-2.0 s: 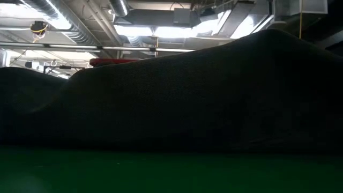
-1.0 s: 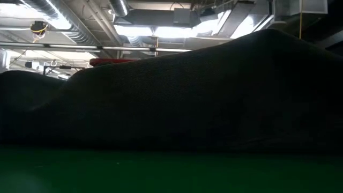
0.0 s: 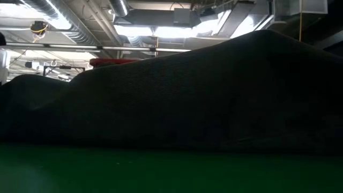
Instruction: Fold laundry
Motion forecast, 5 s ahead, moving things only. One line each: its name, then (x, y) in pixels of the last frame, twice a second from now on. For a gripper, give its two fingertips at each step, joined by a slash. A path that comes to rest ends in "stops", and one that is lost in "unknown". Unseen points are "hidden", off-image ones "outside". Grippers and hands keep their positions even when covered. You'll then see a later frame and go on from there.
dark blue jeans: (189, 102) (184, 97) (180, 95) (177, 95) (175, 99) (176, 103) stops
left gripper: outside outside outside outside outside outside outside (126, 23)/(136, 19) (144, 58)/(151, 56) (151, 66)/(155, 65) (151, 67)/(156, 65)

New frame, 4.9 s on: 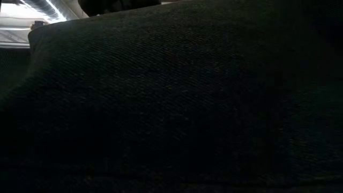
dark blue jeans: (176, 103) (177, 104) (178, 105) (177, 114) (175, 121) (175, 123) (176, 123) (177, 123) (178, 125) (179, 132) (179, 132)
left gripper: (151, 66)/(155, 65) (152, 67)/(156, 66) (153, 67)/(157, 66) (153, 67)/(157, 66) (153, 67)/(157, 66) (147, 70)/(152, 68) (137, 74)/(143, 73) (128, 78)/(135, 77) (101, 106)/(117, 103) (102, 119)/(116, 116) (104, 121)/(116, 118)
right gripper: outside outside outside (331, 81)/(341, 77) (325, 87)/(340, 83) (306, 87)/(336, 87) (279, 83)/(329, 87) (253, 78)/(322, 87) (256, 92)/(322, 99) (252, 103)/(319, 108) (257, 98)/(324, 104)

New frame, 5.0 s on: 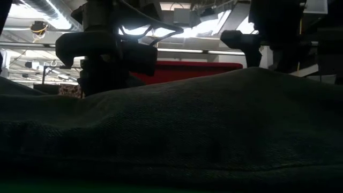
dark blue jeans: (179, 132) (179, 132) (179, 132) (179, 132) (179, 133) (179, 134) (179, 135) (177, 132) (174, 129) (171, 126) (171, 126)
left gripper: (104, 121)/(116, 118) (105, 121)/(116, 118) (103, 119)/(114, 116) (104, 120)/(114, 118) (105, 122)/(115, 120) (102, 127)/(112, 124) (99, 131)/(110, 129) (100, 128)/(111, 126) (101, 121)/(112, 119) (94, 105)/(106, 102) (71, 80)/(80, 77)
right gripper: (257, 98)/(324, 104) (263, 103)/(325, 107) (264, 104)/(326, 108) (264, 104)/(326, 108) (269, 104)/(327, 108) (293, 106)/(333, 109) (318, 107)/(340, 110) (319, 115)/(340, 119) (316, 123)/(339, 128) (320, 121)/(340, 126) (310, 101)/(334, 107)

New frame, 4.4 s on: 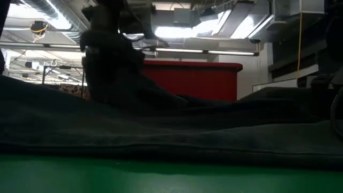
left gripper: (99, 109)/(111, 107) (76, 85)/(85, 82) (53, 61)/(59, 56) (30, 36)/(33, 31) outside outside outside outside outside outside outside
right gripper: (322, 125)/(341, 130) (312, 105)/(335, 111) (303, 85)/(329, 92) (294, 65)/(323, 73) stops

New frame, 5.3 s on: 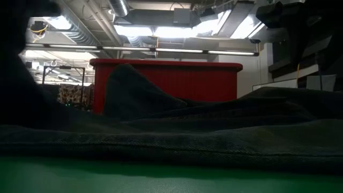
dark blue jeans: (163, 122) (165, 119) (167, 116) (169, 118) (169, 119) (169, 119) (169, 119) (169, 111) (181, 102) (196, 101) (196, 101)
left gripper: (26, 85)/(32, 81) (90, 72)/(96, 68) (153, 58)/(161, 55) (174, 44)/(180, 42) (121, 28)/(130, 21) (107, 25)/(115, 19) (106, 26)/(112, 24) (105, 32)/(112, 29) (102, 41)/(109, 39) (102, 64)/(110, 63) (81, 80)/(95, 77)
right gripper: (294, 65)/(323, 72) (292, 64)/(321, 70) (290, 63)/(319, 68) (271, 50)/(310, 47) (187, 18)/(210, 15) (149, 30)/(164, 37) (126, 55)/(137, 72) (140, 41)/(149, 52) (169, 19)/(178, 28) (202, 20)/(210, 28) (200, 20)/(209, 28)

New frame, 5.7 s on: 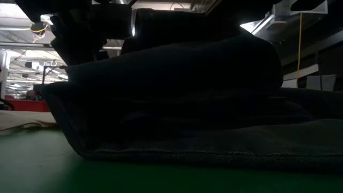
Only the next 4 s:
dark blue jeans: (196, 101) (195, 99) (203, 101) (212, 102) (218, 106) (219, 110) (212, 116) (206, 119) (206, 119)
left gripper: (85, 84)/(99, 79) (104, 73)/(111, 71) (153, 61)/(159, 58) (201, 48)/(207, 45) (236, 37)/(241, 34) (245, 38)/(250, 35) (254, 35)/(259, 31) (220, 39)/(225, 36) (165, 54)/(171, 52)
right gripper: (202, 20)/(210, 28) (207, 15)/(215, 23) (237, 13)/(245, 20) (266, 12)/(275, 17) (278, 6)/(287, 10) (270, 5)/(290, 3) (270, 8)/(290, 4) (271, 6)/(287, 17) (271, 5)/(288, 30)

